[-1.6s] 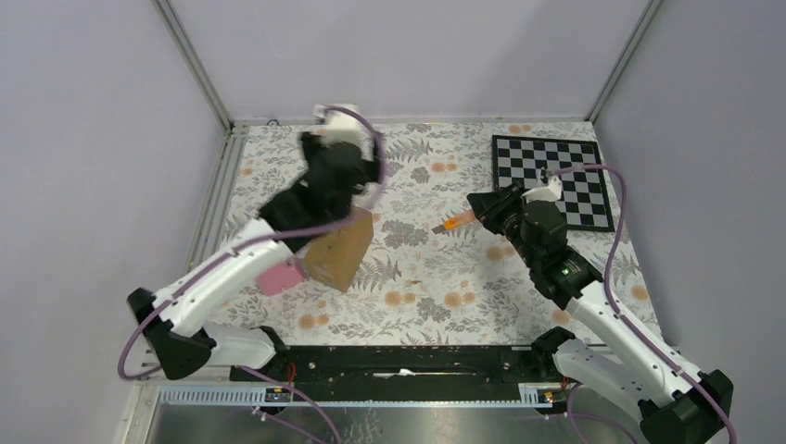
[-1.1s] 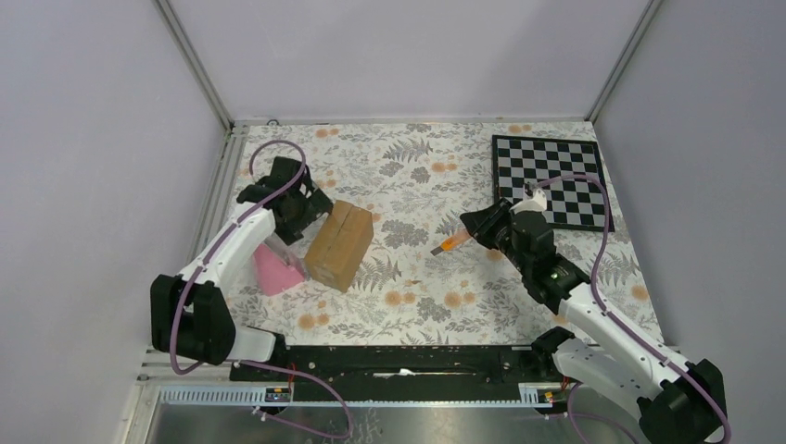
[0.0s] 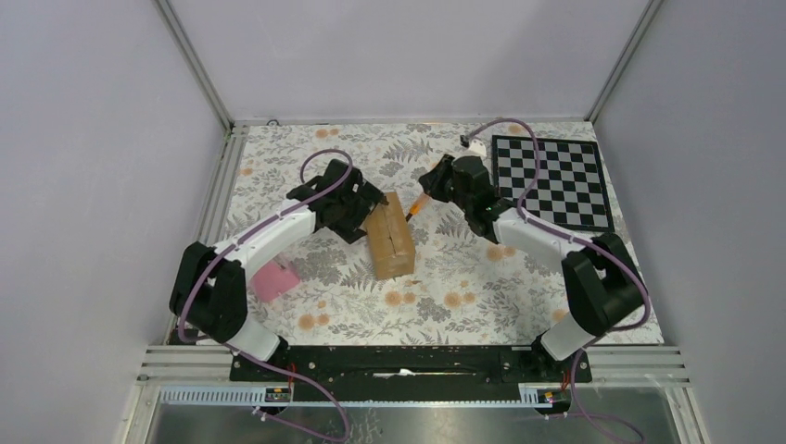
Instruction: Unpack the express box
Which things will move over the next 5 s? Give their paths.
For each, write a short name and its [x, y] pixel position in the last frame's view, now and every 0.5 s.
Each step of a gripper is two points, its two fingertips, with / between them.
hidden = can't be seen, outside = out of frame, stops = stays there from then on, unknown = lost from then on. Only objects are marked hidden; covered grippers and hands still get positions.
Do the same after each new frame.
orange utility knife: [421, 201] [440, 222] [459, 242] [459, 248] [456, 250] [455, 228] [453, 202] [440, 198] [430, 196] stops
robot's left gripper: [366, 232]/[386, 203] [356, 239]/[384, 215] [386, 247]/[413, 224] [396, 244]/[416, 219] [399, 238]/[410, 212] [397, 235]/[407, 209] [399, 229]/[408, 203] [396, 226]/[405, 201] [400, 221]/[408, 196] [397, 223]/[407, 196] [399, 218]/[401, 204]
robot's right gripper: [420, 179]/[424, 180] [434, 177]/[438, 178] [472, 219]/[475, 221] [468, 225]/[470, 228] [466, 229]/[467, 233] [470, 220]/[471, 223] [470, 179]/[472, 182] [437, 175]/[440, 176] [434, 174]/[437, 175] [435, 176]/[438, 177] [438, 179]/[441, 180]

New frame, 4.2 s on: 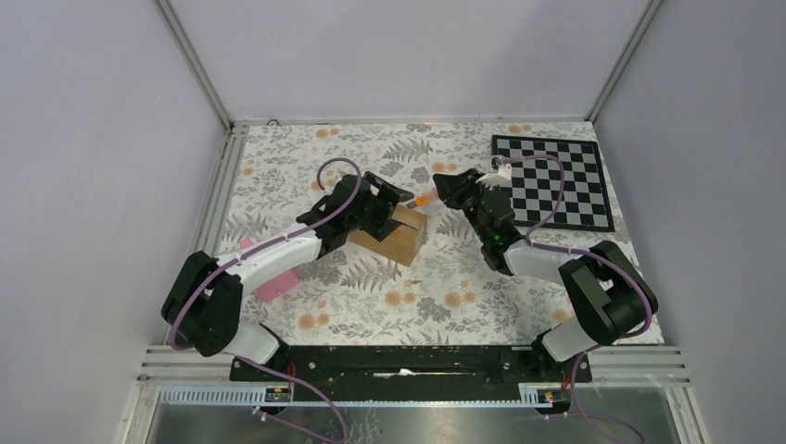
orange utility knife: [430, 196] [430, 199] [436, 209] [450, 233] [457, 245] [454, 241] [450, 238] stops
robot's left gripper: [397, 221]/[410, 194] [397, 220]/[401, 195] [401, 218]/[402, 214] stops
robot's right gripper: [434, 175]/[437, 176] [436, 178]/[439, 179] [445, 181]/[448, 183] [478, 211]/[480, 213] [467, 225]/[467, 228] [465, 221]/[465, 223] stops

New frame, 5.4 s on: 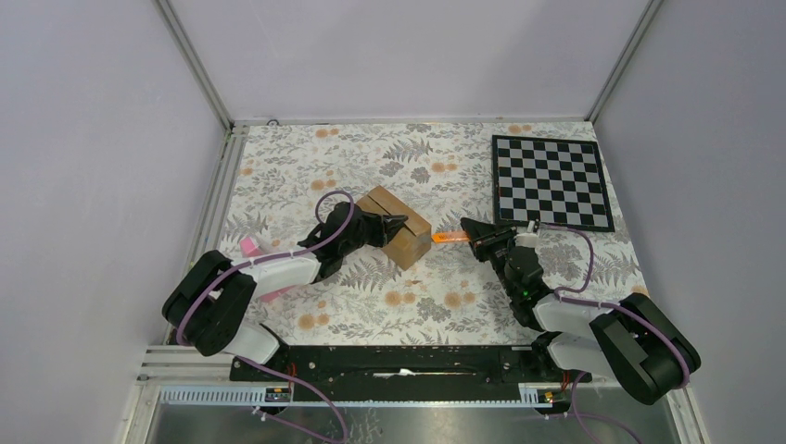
robot's left gripper: [406, 219]/[406, 218] [407, 219]/[407, 218] [409, 222]/[409, 221] [407, 230]/[416, 204] [379, 225]/[402, 204] [372, 231]/[399, 217] [373, 248]/[395, 226] [381, 244]/[400, 221] stops

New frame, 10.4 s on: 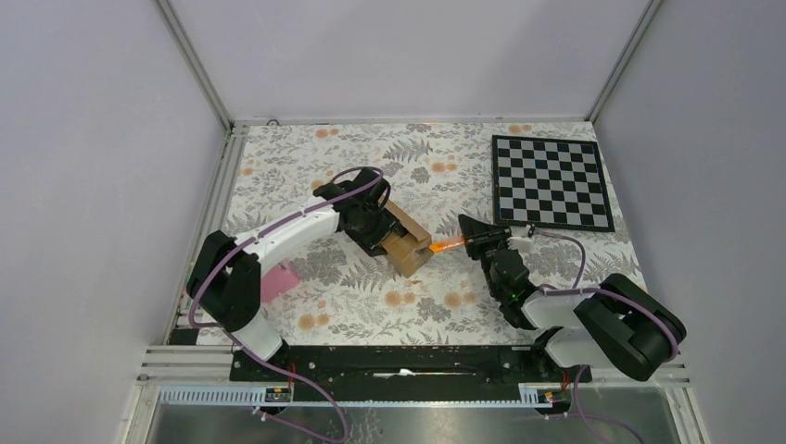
orange utility knife: [447, 244] [448, 248] [450, 253] [447, 257] [443, 251] [441, 251] [441, 257] [442, 262] [446, 255] [448, 248] [445, 237]
robot's left gripper: [387, 251]/[400, 236] [387, 252]/[399, 237] [378, 255]/[403, 230] [384, 222]/[411, 210] [428, 246]/[441, 248] [447, 253]/[449, 252] [449, 257]/[450, 257] [449, 262]/[450, 262] [434, 251]/[439, 249] [416, 245]/[431, 237] [430, 244]/[436, 241]
robot's right gripper: [462, 214]/[462, 217] [465, 210]/[466, 212] [456, 216]/[457, 219] [448, 216]/[450, 218] [439, 207]/[440, 209] [439, 207]/[440, 209] [437, 208]/[441, 215] [441, 218]/[441, 219] [454, 224]/[454, 226] [460, 220]/[460, 222] [453, 208]/[453, 210]

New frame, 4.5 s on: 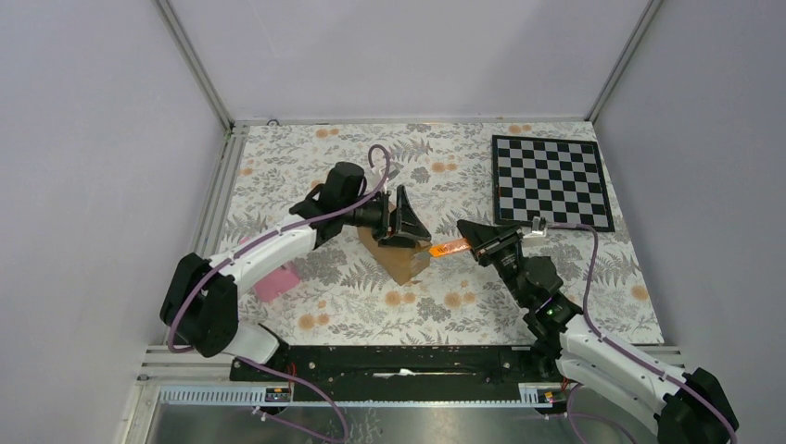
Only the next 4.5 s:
orange utility knife: [448, 248] [445, 237] [443, 240] [434, 259] [431, 269] [427, 279] [425, 280] [434, 272] [441, 270] [442, 273]
robot's left gripper: [416, 245]/[431, 237] [430, 244]/[436, 241] [437, 246]/[438, 245] [420, 270]/[420, 270] [415, 289]/[415, 289] [414, 291]/[414, 291] [416, 287]/[416, 287] [407, 268]/[414, 268] [367, 242]/[388, 228] [369, 246]/[390, 227]
robot's right gripper: [459, 220]/[460, 222] [453, 208]/[453, 210] [447, 208]/[447, 216] [451, 257]/[452, 259] [436, 273]/[443, 273] [440, 280]/[444, 279] [440, 278]/[444, 277] [446, 270]/[448, 270] [453, 272]/[455, 274] [455, 276]/[455, 279]

